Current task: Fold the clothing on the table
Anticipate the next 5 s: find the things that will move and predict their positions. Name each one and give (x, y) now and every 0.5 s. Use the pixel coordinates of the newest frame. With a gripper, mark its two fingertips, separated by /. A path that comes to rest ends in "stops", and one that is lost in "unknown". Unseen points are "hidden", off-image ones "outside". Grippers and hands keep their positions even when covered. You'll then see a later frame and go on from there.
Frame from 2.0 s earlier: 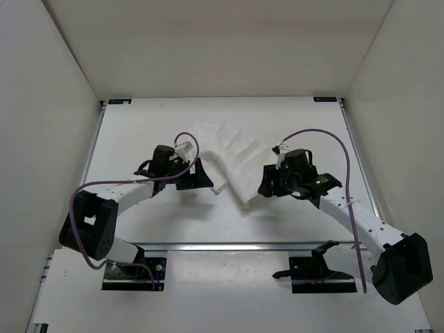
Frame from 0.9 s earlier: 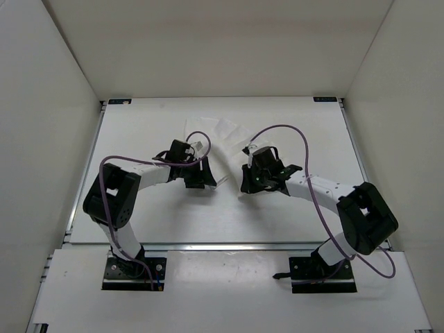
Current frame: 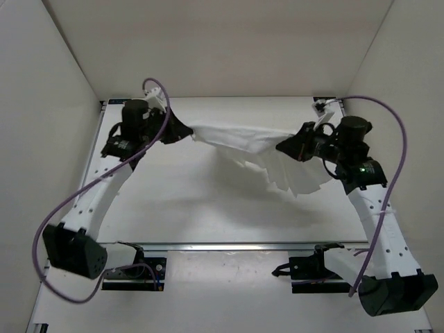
white pleated skirt: (267, 153) (235, 130) (228, 143) (235, 150) (238, 151) (238, 151) (236, 151) (229, 147) (219, 148) (221, 126) (228, 155)
robot's left gripper: (192, 127)/(192, 127) (181, 98)/(181, 98) (184, 159)/(188, 158) (182, 188)/(194, 184) (184, 189)/(197, 185) (184, 189)/(197, 185) (193, 185)/(200, 183) (192, 144)/(192, 144) (181, 105)/(181, 105) (174, 100)/(174, 100) (187, 188)/(187, 188)
robot's right gripper: (277, 146)/(277, 146) (248, 101)/(248, 101) (255, 147)/(255, 147) (262, 191)/(268, 193) (264, 192)/(271, 196) (264, 189)/(266, 190) (266, 186)/(266, 186) (278, 148)/(278, 148) (271, 114)/(271, 114) (265, 103)/(265, 103) (266, 190)/(266, 190)

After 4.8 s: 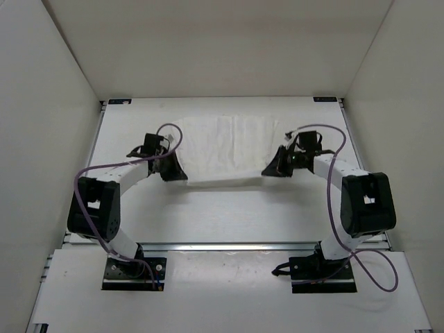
white pleated skirt: (226, 148) (232, 167) (229, 137) (225, 117) (218, 133) (212, 130) (210, 129) (207, 128) (216, 145) (219, 147) (222, 151)
robot's left gripper: (185, 177)/(185, 177) (191, 197)/(191, 197) (183, 162)/(183, 162) (174, 82)/(174, 82) (174, 82)/(174, 82) (184, 95)/(184, 95) (176, 87)/(176, 87) (182, 78)/(182, 78) (184, 109)/(184, 109) (180, 116)/(180, 116) (172, 95)/(172, 95)
robot's right gripper: (263, 173)/(263, 173) (272, 197)/(272, 197) (271, 173)/(271, 173) (283, 104)/(283, 104) (279, 103)/(279, 103) (242, 118)/(242, 118) (273, 110)/(273, 110) (255, 99)/(255, 99) (256, 116)/(256, 116) (256, 142)/(256, 142) (280, 121)/(280, 121)

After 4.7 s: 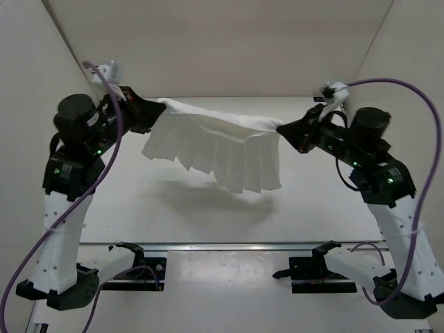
white pleated skirt: (219, 145) (223, 153) (227, 162) (231, 170) (231, 180) (232, 187) (229, 182) (222, 179) (219, 178) stops
robot's left gripper: (168, 96)/(168, 96) (184, 103)/(184, 103) (176, 82)/(176, 82) (187, 202)/(187, 202) (186, 209)/(186, 209) (184, 185)/(184, 185) (185, 169)/(185, 169) (187, 160)/(188, 159) (182, 158)/(191, 152) (182, 150)/(192, 148) (186, 159)/(197, 158)
robot's right gripper: (277, 128)/(277, 128) (262, 119)/(262, 119) (266, 88)/(266, 88) (267, 200)/(267, 200) (273, 211)/(273, 211) (279, 206)/(279, 206) (278, 178)/(278, 178) (263, 160)/(266, 160) (254, 169)/(258, 169) (253, 172)/(253, 172) (252, 172)/(252, 172)

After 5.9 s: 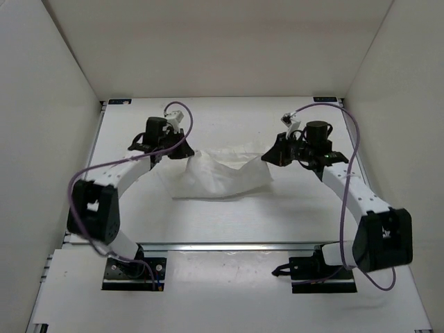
white pleated skirt: (221, 172) (226, 182) (227, 188) (223, 179) (223, 178) (223, 178) (228, 174) (243, 149) (240, 142) (229, 143) (226, 142)
robot's left gripper: (194, 152)/(194, 152) (184, 167)/(184, 167) (186, 167)/(186, 167) (174, 151)/(184, 147) (173, 175)/(184, 172) (174, 191)/(184, 187) (180, 196)/(186, 193) (212, 150)/(213, 150) (217, 156)/(218, 156) (216, 159)/(217, 159) (202, 165)/(210, 160)
robot's right gripper: (262, 158)/(262, 158) (271, 179)/(271, 179) (264, 169)/(264, 169) (268, 147)/(278, 149) (265, 185)/(273, 191) (261, 188)/(261, 188) (265, 184)/(265, 184) (282, 143)/(282, 143) (243, 124)/(243, 124) (215, 156)/(215, 156) (207, 158)/(211, 158)

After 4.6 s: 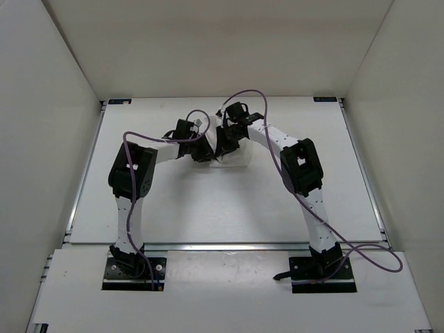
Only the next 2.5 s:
robot's left gripper: (213, 160)/(217, 158) (200, 167)/(208, 161) (190, 164)/(198, 158) (184, 166)/(195, 159) (184, 173)/(200, 167) (179, 171)/(196, 167)
robot's right gripper: (216, 157)/(216, 157) (204, 156)/(208, 155) (229, 140)/(229, 140) (226, 160)/(226, 160) (247, 135)/(252, 134) (258, 150)/(258, 150)

